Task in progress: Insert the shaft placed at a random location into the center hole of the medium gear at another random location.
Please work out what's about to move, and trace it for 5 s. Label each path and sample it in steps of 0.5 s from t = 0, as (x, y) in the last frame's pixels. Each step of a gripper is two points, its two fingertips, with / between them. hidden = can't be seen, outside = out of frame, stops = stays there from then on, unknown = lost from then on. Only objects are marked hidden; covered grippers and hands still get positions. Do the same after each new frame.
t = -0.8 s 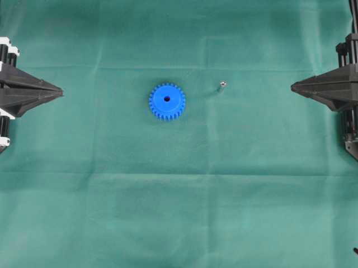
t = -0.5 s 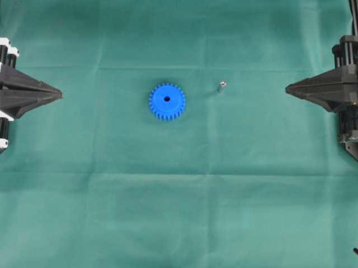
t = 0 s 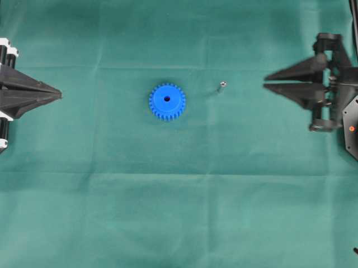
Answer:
small metal shaft: (222, 87) (222, 87) (222, 87) (222, 87) (222, 87) (222, 86) (221, 81) (221, 78) (211, 80) (186, 86) (167, 92)
robot's left gripper: (42, 82)/(42, 86) (42, 82)/(42, 87) (44, 83)/(44, 87) (46, 84)/(45, 88) (47, 85)/(46, 89) (47, 85)/(47, 89) (47, 85)/(46, 89) (47, 85)/(46, 89) (47, 84)/(46, 88) (48, 85)/(47, 89) (50, 86)/(49, 90)
robot's right gripper: (258, 87)/(259, 71) (224, 95)/(230, 65) (215, 91)/(223, 64) (214, 92)/(222, 66) (217, 84)/(219, 78) (217, 85)/(218, 81) (215, 79)/(217, 74) (216, 76)/(217, 71) (213, 76)/(214, 71) (178, 84)/(179, 79) (158, 90)/(159, 85)

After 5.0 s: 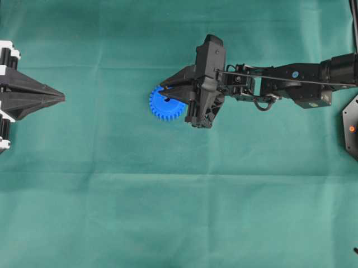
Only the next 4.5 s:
robot's right gripper: (158, 90)/(159, 85) (158, 90)/(159, 85) (160, 92)/(161, 88) (162, 95)/(163, 91) (162, 96)/(163, 92) (161, 101)/(164, 88) (158, 108)/(163, 79) (158, 95)/(164, 63) (180, 98)/(185, 66) (217, 100)/(222, 67)

